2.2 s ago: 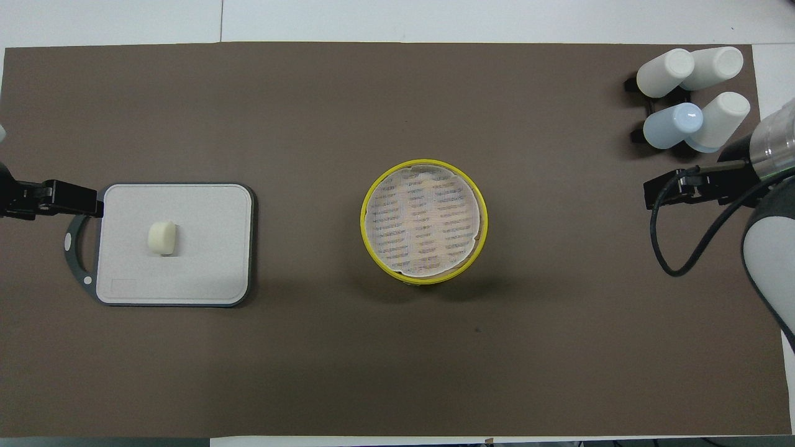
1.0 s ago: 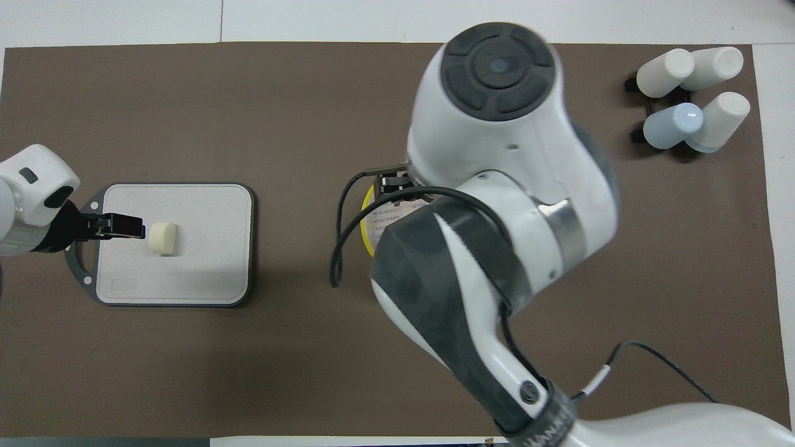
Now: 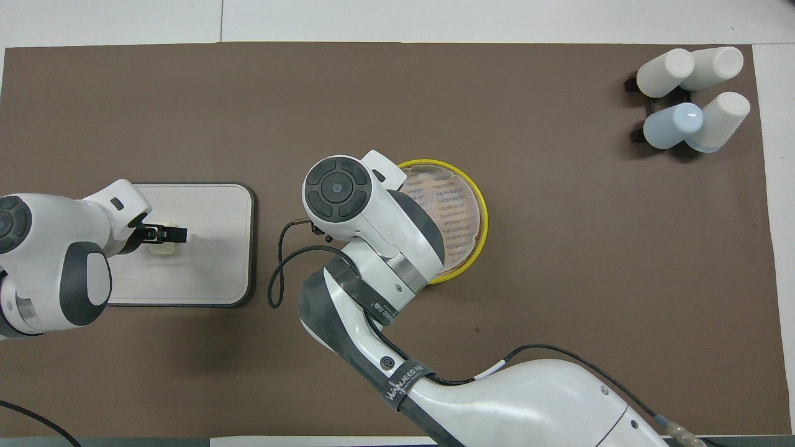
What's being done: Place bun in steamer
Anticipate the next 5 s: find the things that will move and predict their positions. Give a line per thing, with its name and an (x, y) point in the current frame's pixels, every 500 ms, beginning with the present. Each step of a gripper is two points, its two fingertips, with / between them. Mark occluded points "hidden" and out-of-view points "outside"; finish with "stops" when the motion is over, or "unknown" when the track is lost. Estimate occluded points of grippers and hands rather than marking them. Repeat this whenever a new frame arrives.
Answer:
small white bun: (161, 238) (161, 238) (151, 228) (283, 196) hidden hidden (402, 226) (402, 226) hidden hidden hidden
yellow-rimmed steamer lid: (424, 221) (431, 218) (556, 172) (667, 158) (682, 168) (687, 180) (679, 178) hidden (442, 226) (437, 225) (431, 224)
robot's left gripper: (179, 233)/(136, 232) (175, 231)/(151, 230) (160, 223)/(149, 223) (283, 175)/(271, 179) (402, 209)/(391, 213) (406, 216)/(392, 220) (410, 213)/(367, 226) (206, 176)/(151, 201) (95, 197)/(33, 209) (76, 211)/(13, 215) (67, 213)/outside
robot's right gripper: (382, 221)/(338, 227) (366, 226)/(361, 226) (459, 188)/(454, 189) (617, 182)/(612, 183) (644, 199)/(639, 200) (636, 208)/(632, 210) (629, 204)/(624, 206) (489, 216)/(484, 217) (381, 240)/(376, 240) (371, 246)/(367, 247) (366, 237)/(362, 238)

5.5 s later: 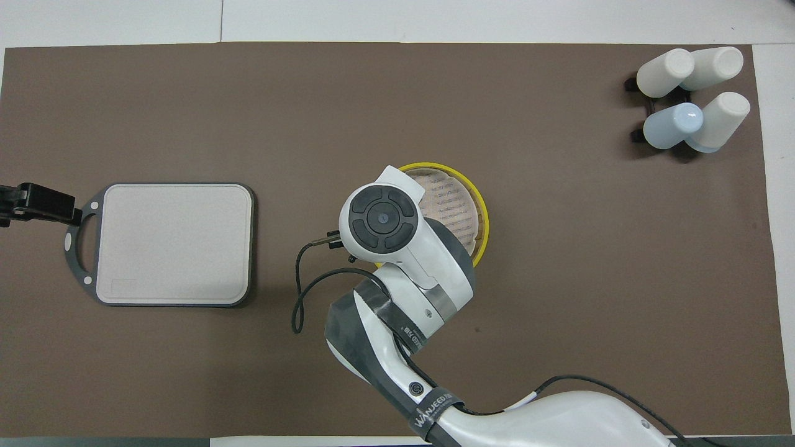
robot's right gripper: (367, 235)/(363, 235) (367, 235)/(363, 236) (368, 234)/(364, 235) (369, 232)/(365, 233) (366, 227)/(362, 228) (364, 226)/(360, 227) (368, 213)/(337, 222) (389, 210)/(342, 222) (510, 197)/(455, 206) (627, 220)/(564, 233) (684, 206)/(620, 214)

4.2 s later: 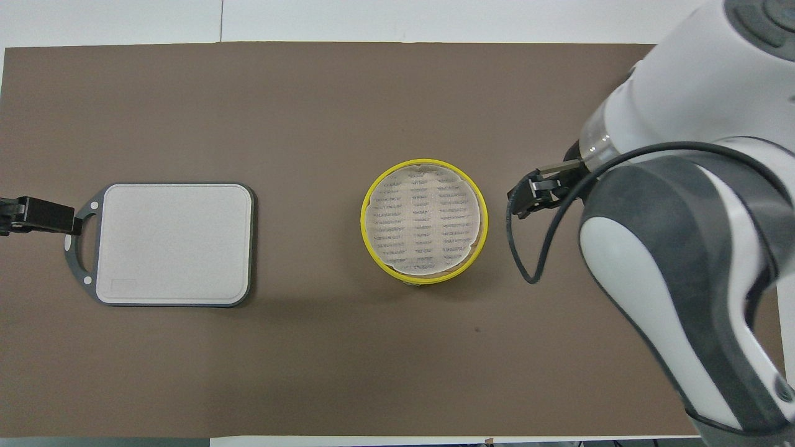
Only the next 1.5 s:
robot's right gripper: (581, 200)/(521, 211) (652, 217)/(589, 230) (693, 208)/(628, 216) (718, 202)/(652, 209)

